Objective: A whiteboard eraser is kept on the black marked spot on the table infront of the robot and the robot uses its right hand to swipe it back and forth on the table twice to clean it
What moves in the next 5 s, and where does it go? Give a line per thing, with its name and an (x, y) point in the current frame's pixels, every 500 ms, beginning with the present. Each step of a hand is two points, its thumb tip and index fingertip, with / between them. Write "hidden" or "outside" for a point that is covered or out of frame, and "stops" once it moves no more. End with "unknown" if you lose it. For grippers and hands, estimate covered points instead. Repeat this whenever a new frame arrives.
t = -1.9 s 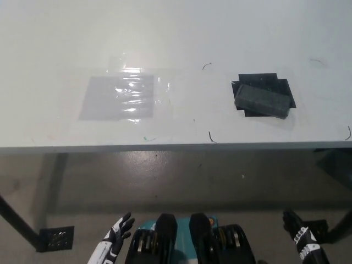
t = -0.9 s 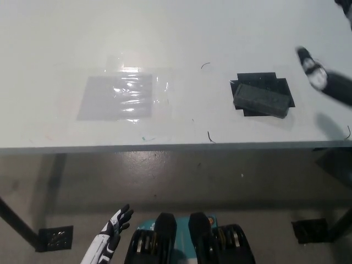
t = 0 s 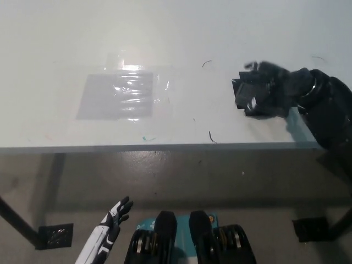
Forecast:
dark grey whiteboard eraser: (263, 101) (263, 101) (263, 101) (263, 101) (262, 91) (264, 79) (253, 77) (228, 87) (158, 86) (153, 88) (204, 92)
left robot hand: (118, 227)/(128, 197) (112, 223)/(122, 191) (113, 220)/(123, 189) (113, 219)/(125, 188) (114, 219)/(126, 188) (114, 218)/(126, 185) (114, 220)/(126, 188) (114, 226)/(126, 194) (116, 217)/(127, 186) (114, 216)/(127, 185) (113, 230)/(126, 200)
right robot hand: (247, 111)/(245, 67) (271, 104)/(261, 73) (269, 102)/(261, 69) (260, 113)/(260, 79) (260, 101)/(261, 74) (257, 90)/(262, 63) (245, 89)/(252, 62) (222, 100)/(227, 71) (154, 101)/(155, 69) (148, 102)/(148, 71) (200, 106)/(202, 76)

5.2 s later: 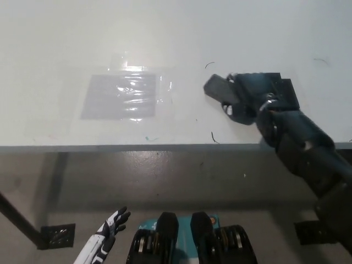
dark grey whiteboard eraser: (229, 94) (317, 90) hidden (351, 92) (251, 87) (260, 88) (286, 89) stops
left robot hand: (113, 237)/(126, 207) (112, 240)/(124, 211) (112, 238)/(124, 208) (113, 236)/(126, 206) (114, 236)/(127, 206) (113, 234)/(125, 205) (113, 234)/(126, 204) (114, 231)/(126, 201) (116, 229)/(128, 200) (118, 222)/(130, 193) (118, 200)/(130, 171)
right robot hand: (225, 108)/(228, 78) (312, 109)/(315, 73) outside outside (247, 105)/(250, 72) (258, 105)/(260, 71) (273, 98)/(277, 59) (228, 71)/(244, 20) (240, 118)/(257, 56) (248, 222)/(267, 157) (230, 232)/(258, 172)

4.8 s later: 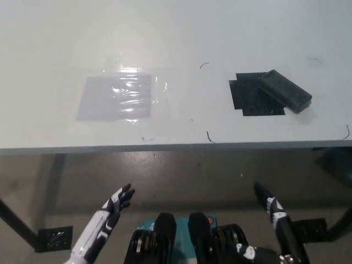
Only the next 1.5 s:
left robot hand: (118, 212)/(130, 184) (119, 181)/(131, 151) (118, 164)/(131, 133) (117, 167)/(131, 136)
right robot hand: (230, 244)/(256, 183) (230, 214)/(259, 154) (228, 197)/(260, 138) (227, 200)/(257, 140)

